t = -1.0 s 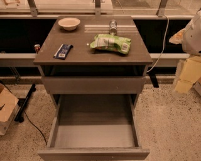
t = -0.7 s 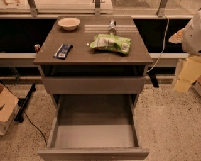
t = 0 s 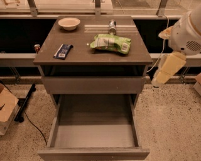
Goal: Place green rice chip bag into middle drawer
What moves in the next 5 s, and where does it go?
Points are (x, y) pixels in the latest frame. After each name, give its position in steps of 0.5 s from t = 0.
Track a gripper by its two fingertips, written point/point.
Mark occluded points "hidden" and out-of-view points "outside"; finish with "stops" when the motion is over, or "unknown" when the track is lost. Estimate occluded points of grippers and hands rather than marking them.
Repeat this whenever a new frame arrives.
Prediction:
green rice chip bag: (111, 44) (111, 44) (111, 44) (111, 44) (111, 44) (111, 44) (111, 44) (110, 44) (108, 44) (110, 45) (112, 48)
robot gripper: (155, 85)/(159, 35) (146, 80)/(153, 33) (138, 75)/(146, 31) (130, 70)/(140, 30) (121, 63)/(135, 28) (117, 59)/(132, 29) (114, 55)/(128, 31) (111, 52)/(124, 33) (110, 51)/(119, 37) (114, 49)/(119, 40) (118, 52)/(121, 42)

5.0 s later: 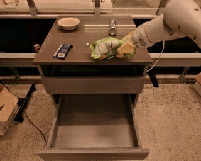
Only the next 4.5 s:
green rice chip bag: (112, 48) (119, 61) (127, 86) (126, 111) (122, 120) (117, 121) (111, 122) (109, 123) (109, 127) (112, 135)
robot gripper: (118, 52)/(121, 42) (126, 64)/(129, 52) (137, 88)/(138, 74) (136, 112)/(137, 98) (131, 120)/(132, 107) (124, 121)/(126, 109) (117, 123)/(120, 113) (114, 125)/(118, 116) (113, 129)/(117, 121) (113, 134)/(120, 124)

